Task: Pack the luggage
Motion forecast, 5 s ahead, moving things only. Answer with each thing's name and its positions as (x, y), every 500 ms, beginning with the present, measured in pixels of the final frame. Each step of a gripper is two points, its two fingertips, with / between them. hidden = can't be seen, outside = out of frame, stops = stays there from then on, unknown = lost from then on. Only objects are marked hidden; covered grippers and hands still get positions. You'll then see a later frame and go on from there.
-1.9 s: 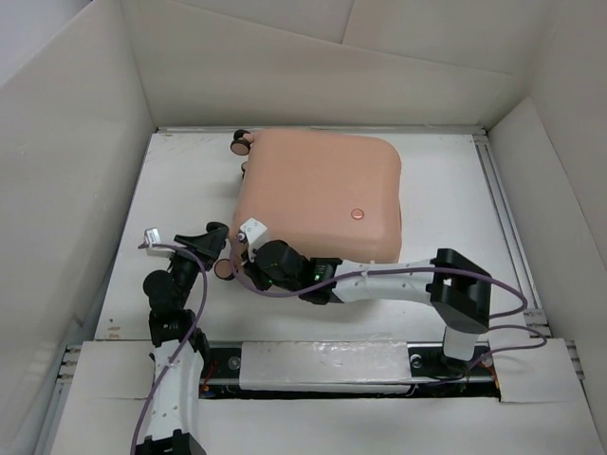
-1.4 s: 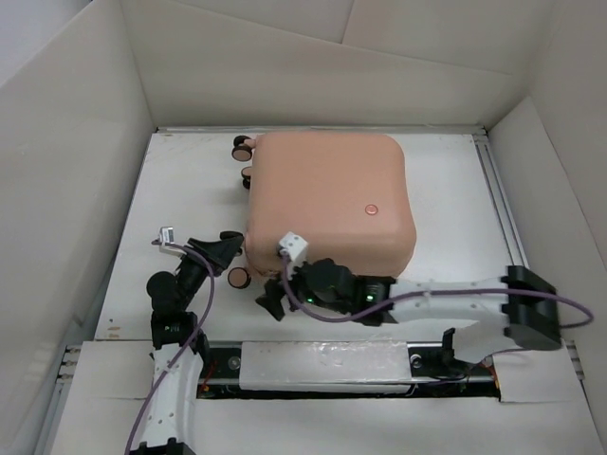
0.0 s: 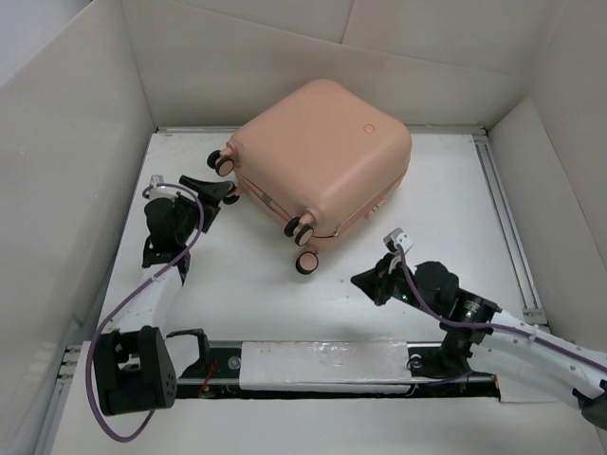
robot's left gripper: (218, 206)/(229, 183) (217, 179)/(226, 155) (222, 165)/(229, 145) (225, 161)/(228, 146) (215, 172)/(220, 162) (209, 178)/(219, 163) (226, 201)/(238, 180) (243, 201)/(252, 185) (244, 199)/(251, 188) (245, 203)/(251, 192) (244, 208)/(250, 197)
robot's right gripper: (351, 277)/(351, 277) (336, 295)/(336, 295) (334, 295)/(334, 295) (328, 290)/(339, 280) (361, 242)/(374, 237) (369, 232)/(387, 227) (364, 241)/(381, 235) (363, 243)/(378, 237) (361, 243)/(376, 237) (365, 234)/(376, 230) (367, 234)/(378, 229)

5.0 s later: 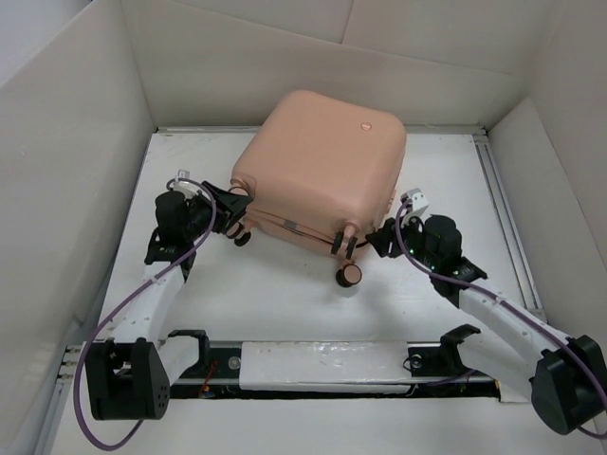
pink hard-shell suitcase: (319, 176) (309, 173) (307, 173) (307, 172) (305, 171) (300, 168) (308, 173) (317, 179) stops
robot's left gripper: (244, 208)/(250, 197) (244, 212)/(249, 201) (247, 217)/(252, 208) (246, 217)/(251, 209) (244, 216)/(250, 208) (240, 213)/(246, 204) (241, 213)/(247, 204) (246, 217)/(251, 209) stops
robot's right gripper: (367, 234)/(378, 229) (369, 223)/(374, 221) (388, 223)/(388, 223) (369, 220)/(381, 216) (369, 213)/(376, 208) (363, 213)/(364, 211) (367, 224)/(367, 224) (341, 274)/(341, 274) (318, 292)/(318, 292) (371, 259)/(385, 258) (365, 248)/(378, 246)

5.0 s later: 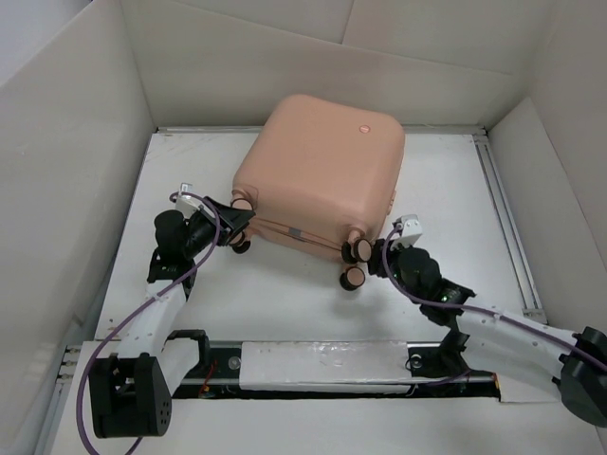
pink hard-shell suitcase: (318, 179) (312, 174) (311, 175) (311, 177) (301, 177) (291, 168) stops
robot's left gripper: (248, 220)/(253, 212) (248, 219)/(253, 211) (247, 219)/(253, 211) (241, 215)/(246, 207) (235, 213)/(240, 205) (249, 231)/(253, 224) (250, 232)/(253, 226) (251, 233)/(255, 227) (252, 236)/(256, 230) stops
robot's right gripper: (365, 249)/(379, 247) (362, 241)/(370, 237) (365, 241)/(365, 241) (340, 259)/(340, 259) (323, 241)/(323, 241) (342, 248)/(342, 248) (351, 228)/(362, 224) (358, 222)/(368, 218) (355, 227)/(364, 220) (351, 226)/(358, 220) (350, 227)/(358, 223)

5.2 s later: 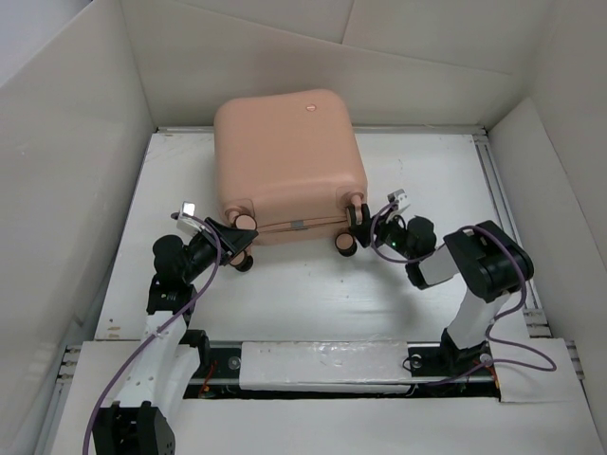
robot's left gripper: (250, 237)/(256, 232) (249, 236)/(255, 231) (246, 234)/(252, 228) (237, 227)/(242, 220) (251, 236)/(255, 230) (251, 238)/(255, 232) (251, 238)/(255, 232) (250, 237)/(255, 232) (250, 236)/(254, 231) (253, 239)/(257, 233) (250, 239)/(251, 231)
robot's right gripper: (349, 226)/(359, 221) (354, 219)/(358, 216) (346, 222)/(346, 222) (330, 231)/(330, 231) (280, 261)/(280, 261) (293, 254)/(298, 251) (329, 233)/(347, 230) (331, 220)/(339, 217) (319, 222)/(319, 222) (270, 238)/(270, 238) (227, 246)/(227, 246)

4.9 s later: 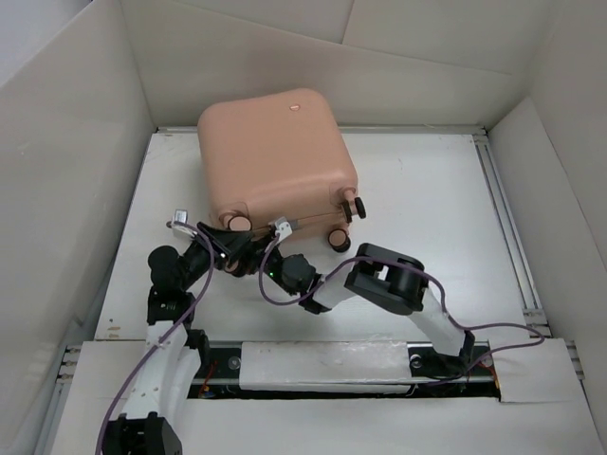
pink hard-shell suitcase: (277, 170) (279, 181) (278, 180) (275, 177) (276, 175) (283, 166) (287, 159) stops
robot's left gripper: (252, 239)/(253, 232) (264, 258)/(266, 250) (245, 245)/(259, 236) (206, 227)/(231, 221) (202, 231)/(219, 228) (236, 246)/(244, 247) (243, 236)/(251, 236) (236, 148)/(247, 149) (265, 63)/(285, 58) (316, 261)/(338, 264) (305, 277)/(327, 276)
robot's right gripper: (230, 247)/(230, 247) (262, 268)/(262, 268) (278, 268)/(295, 254) (251, 256)/(280, 238) (225, 251)/(253, 234) (271, 213)/(281, 210) (316, 215)/(338, 210) (345, 224)/(368, 219) (374, 223)/(398, 221) (402, 228)/(409, 228) (364, 255)/(372, 252)

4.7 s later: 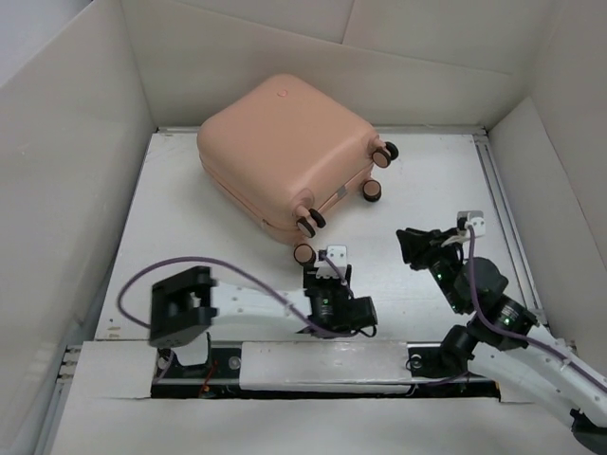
robot's left gripper: (314, 272)/(334, 272) (279, 246)/(298, 240) (280, 220)/(302, 216) (293, 218)/(310, 217) (298, 215)/(311, 215) (301, 217)/(309, 217) (305, 217)/(310, 217) (301, 217)/(309, 216) (311, 204)/(329, 203) (270, 207)/(294, 203) (274, 213)/(295, 208)
robot's right gripper: (397, 229)/(404, 228) (349, 266)/(357, 261) (315, 256)/(326, 250) (309, 245)/(319, 238) (302, 235)/(310, 229) (298, 240)/(298, 240) (301, 242)/(301, 242) (286, 238)/(286, 238) (299, 265)/(299, 265) (287, 254)/(299, 245) (283, 240)/(294, 232)

